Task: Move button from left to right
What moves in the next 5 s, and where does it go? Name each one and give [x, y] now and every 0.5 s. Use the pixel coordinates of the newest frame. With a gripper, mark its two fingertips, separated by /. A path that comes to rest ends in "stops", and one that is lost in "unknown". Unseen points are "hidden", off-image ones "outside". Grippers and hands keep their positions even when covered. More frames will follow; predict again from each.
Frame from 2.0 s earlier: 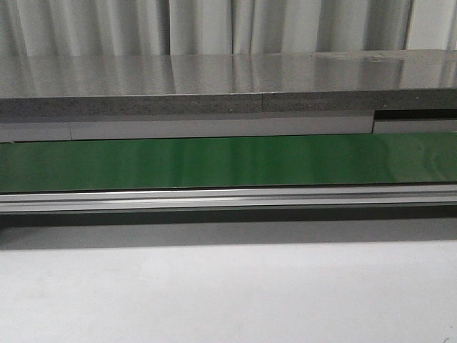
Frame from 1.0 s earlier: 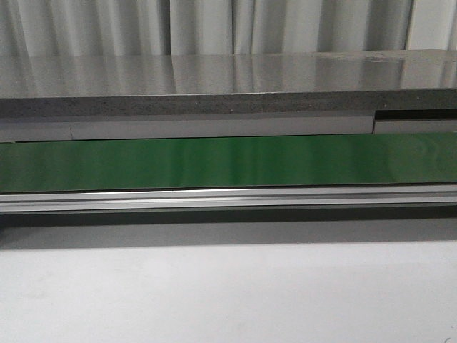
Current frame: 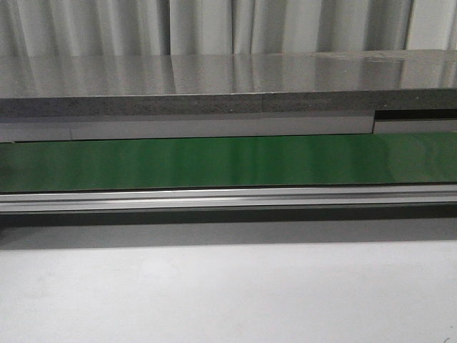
black push button with yellow cap: hidden hidden [6, 154] [31, 153] [63, 153] [94, 153] [128, 152] [162, 151] [195, 150] [227, 150] [260, 149]

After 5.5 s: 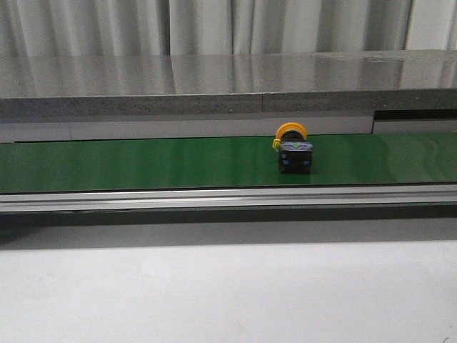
black push button with yellow cap: [293, 149] [327, 148] [360, 147] [369, 137] hidden hidden hidden hidden hidden hidden hidden
robot's right gripper: outside [363, 68]/[415, 75] [343, 126]/[388, 126] [357, 149]/[385, 147] [426, 81]/outside outside outside outside outside outside outside

